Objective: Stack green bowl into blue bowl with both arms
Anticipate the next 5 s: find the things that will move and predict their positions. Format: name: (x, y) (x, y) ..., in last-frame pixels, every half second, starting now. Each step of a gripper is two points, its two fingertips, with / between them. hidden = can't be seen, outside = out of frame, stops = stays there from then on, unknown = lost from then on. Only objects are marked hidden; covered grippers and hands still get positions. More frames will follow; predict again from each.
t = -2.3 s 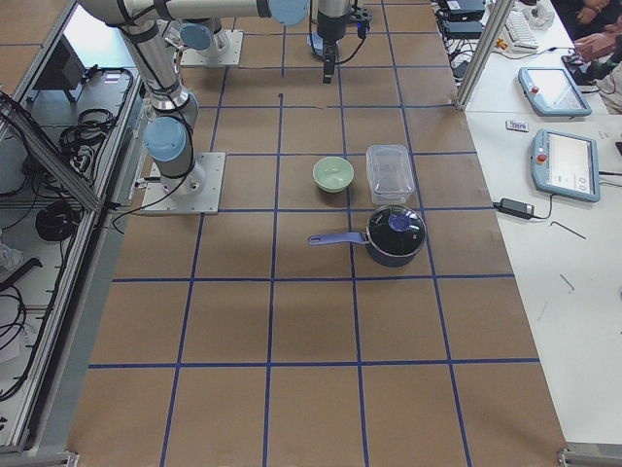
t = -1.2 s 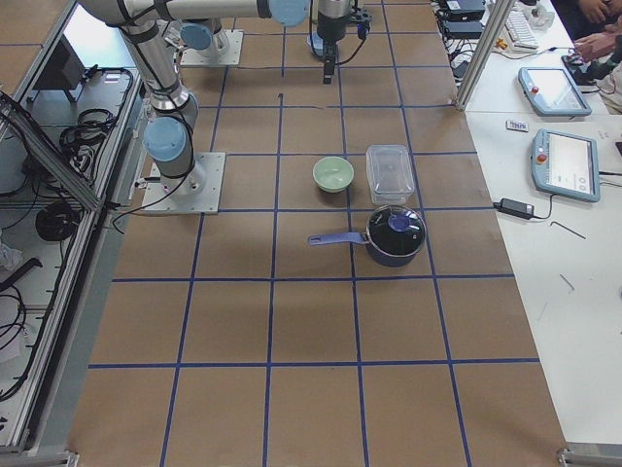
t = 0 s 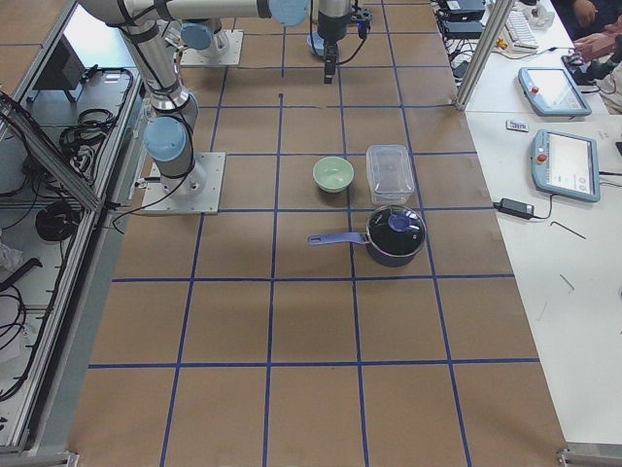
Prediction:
blue bowl: (323, 43) (323, 43) (323, 43) hidden hidden hidden hidden (323, 43) (331, 47) (339, 51) (346, 54)
robot's left gripper: outside outside outside outside outside/(338, 6) (326, 27)/(327, 41) (320, 45)/(319, 59) (321, 52)/(321, 56) (326, 52)/(325, 53) (336, 52)/(336, 53) (345, 72)/(345, 73)
robot's right gripper: (328, 64)/(328, 83) (328, 64)/(328, 83) (328, 66)/(328, 85) (328, 68)/(328, 87) (330, 81)/(330, 100) (341, 109)/(340, 128) (344, 133)/(345, 152) (342, 146)/(344, 165) (341, 153)/(343, 172) (340, 156)/(342, 174) (340, 165)/(341, 170)

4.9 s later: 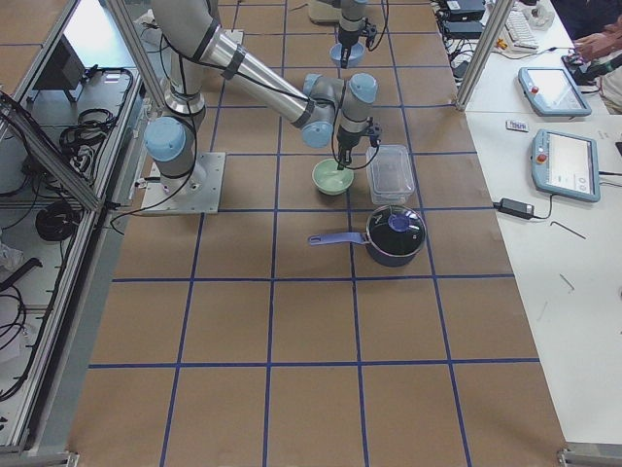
green bowl: (332, 176) (340, 175) (347, 174) (350, 173) (355, 153) (360, 128) (358, 107) (351, 88) (354, 83) (352, 86) (350, 90)
blue bowl: (346, 54) hidden hidden hidden hidden (345, 99) stops
robot's left gripper: (344, 67)/(344, 68) (346, 93)/(346, 94) (342, 105)/(341, 106) (344, 96)/(342, 104) (348, 51)/(347, 66) (342, 11)/(344, 25) outside/(339, 5) outside stops
robot's right gripper: (340, 163)/(341, 171) (343, 165)/(343, 166) (347, 162)/(348, 163) (349, 159)/(349, 160) (356, 151)/(356, 152) (364, 122)/(364, 123) (355, 91)/(355, 92) (353, 77)/(353, 77) (355, 73)/(355, 74) (354, 77)/(354, 78) (353, 78)/(353, 79)

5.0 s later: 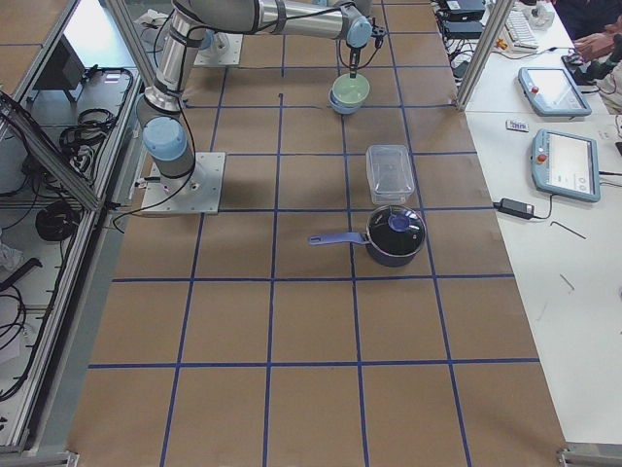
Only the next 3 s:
robot's right gripper: (353, 77)/(353, 79) (358, 69)/(356, 80) (374, 70)/(371, 85) (375, 77)/(374, 94) (351, 74)/(353, 92) (341, 68)/(341, 88) (340, 72)/(339, 92)

